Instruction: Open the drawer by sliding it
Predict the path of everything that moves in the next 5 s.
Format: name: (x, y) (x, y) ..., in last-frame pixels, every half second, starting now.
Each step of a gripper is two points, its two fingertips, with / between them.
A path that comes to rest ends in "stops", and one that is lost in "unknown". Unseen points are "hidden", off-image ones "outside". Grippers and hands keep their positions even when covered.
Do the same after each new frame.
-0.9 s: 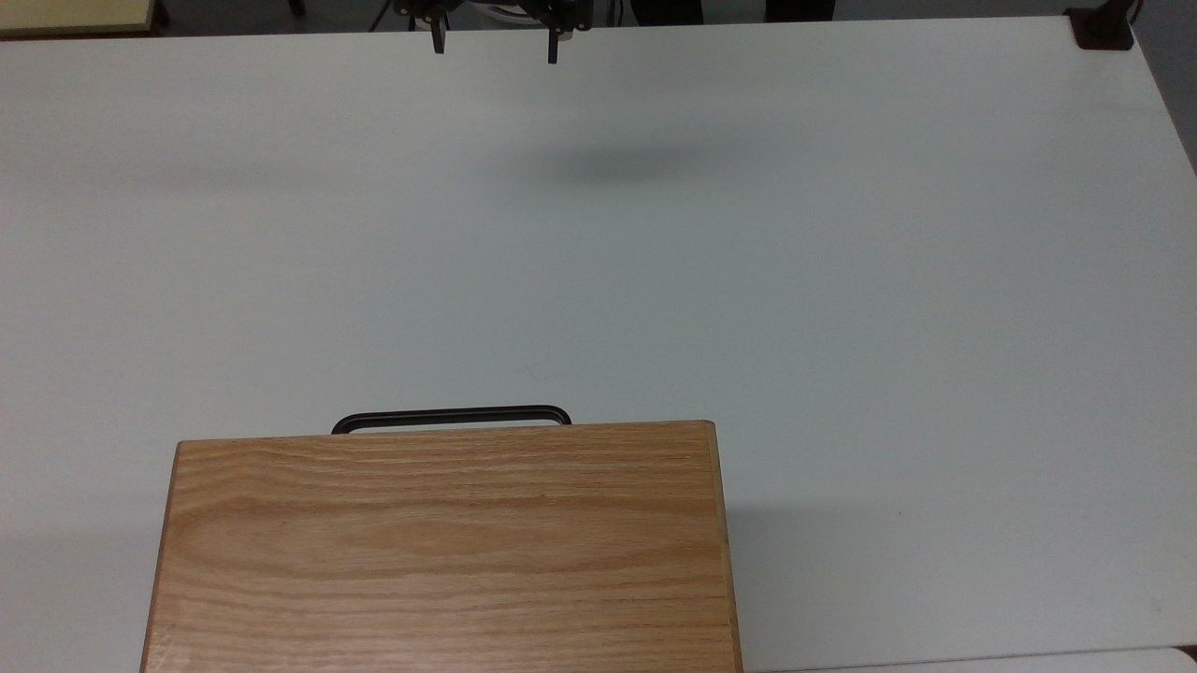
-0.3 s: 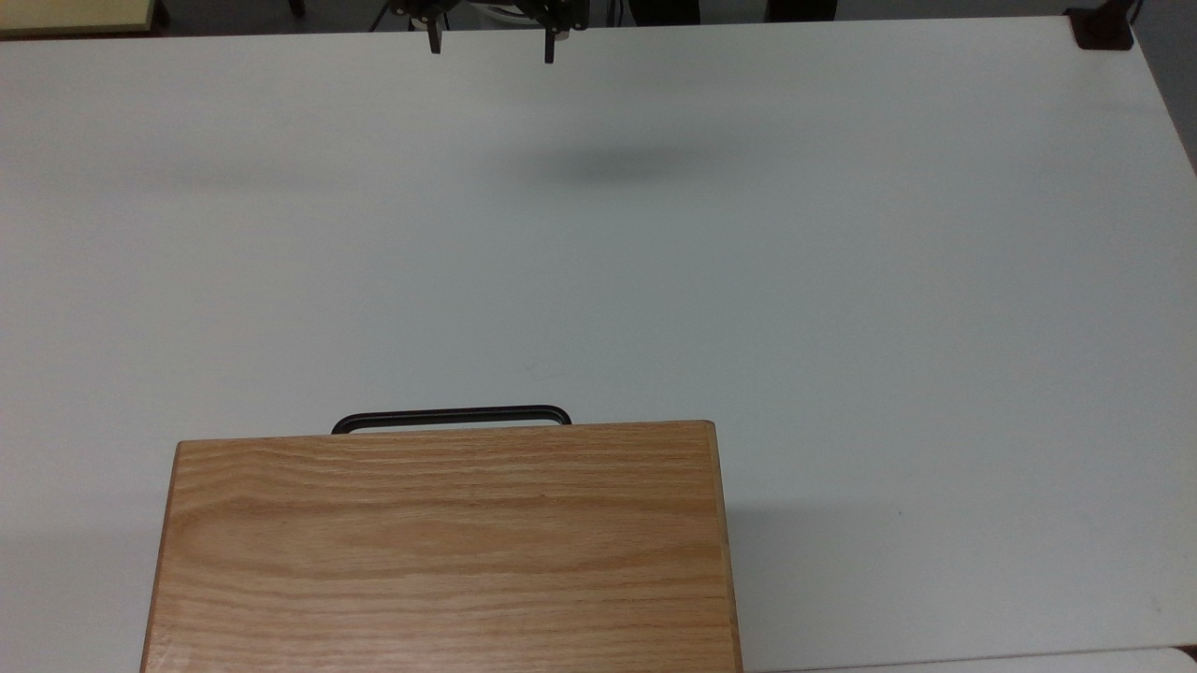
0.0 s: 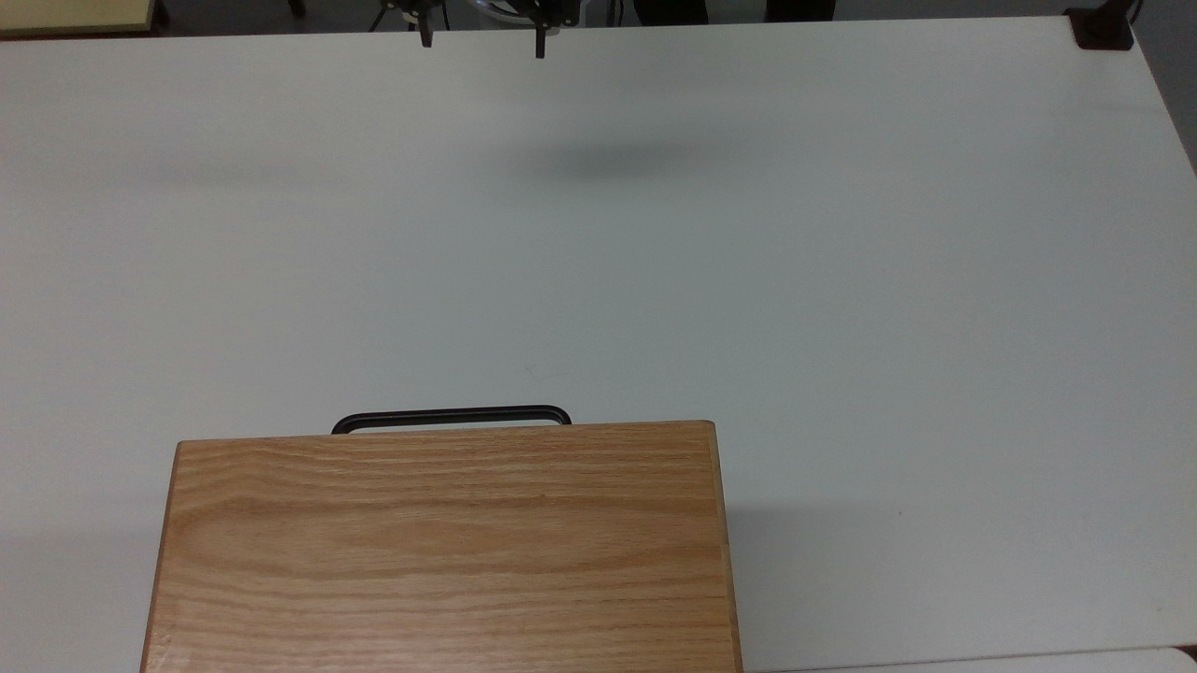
gripper: (434, 43)/(536, 53) (413, 32)/(509, 60) (428, 41)/(508, 91) (450, 104)/(498, 165) (463, 186)/(482, 245) (469, 271)/(470, 322) (460, 341)/(450, 376) (457, 375)/(444, 403) (454, 412)/(445, 430) (453, 420)/(448, 431) (452, 422)/(449, 428)

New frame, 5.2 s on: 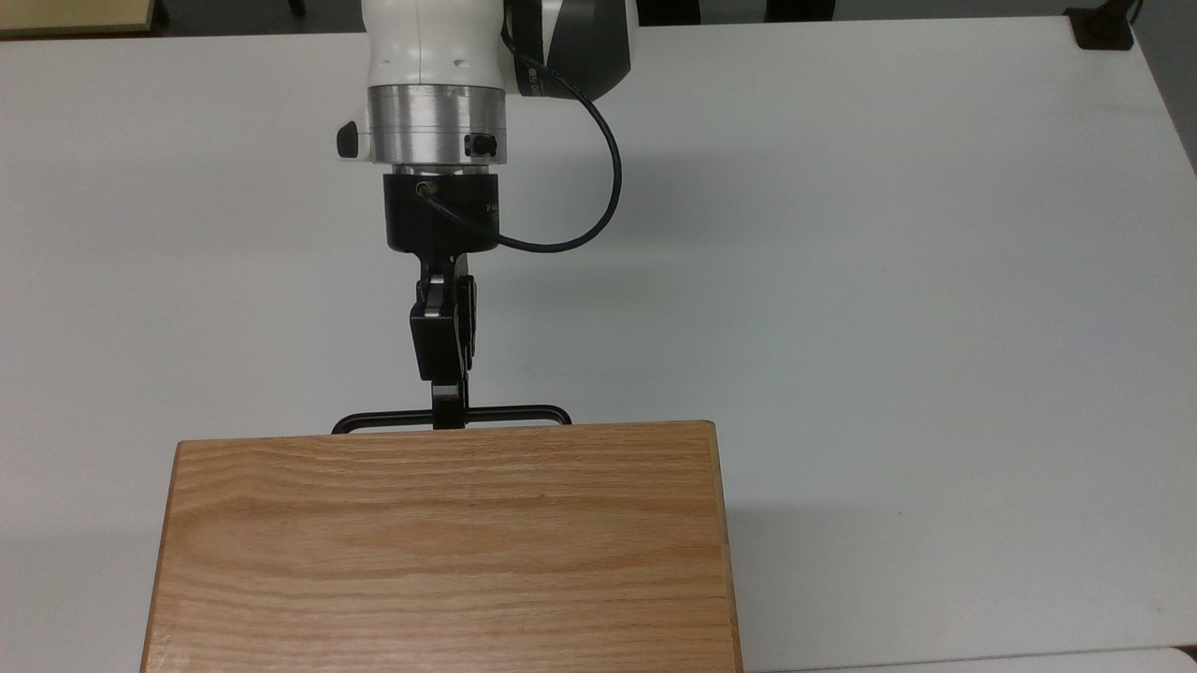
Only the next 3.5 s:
wooden drawer with black handle: (449, 559) (453, 510) (461, 406) (464, 338) (459, 325) stops
gripper: (452, 422)/(449, 428) (456, 384)/(453, 390) (465, 262)/(462, 266) (471, 204)/(468, 208) (480, 195)/(477, 200) (486, 108)/(477, 137) (453, 10)/(491, 56) outside

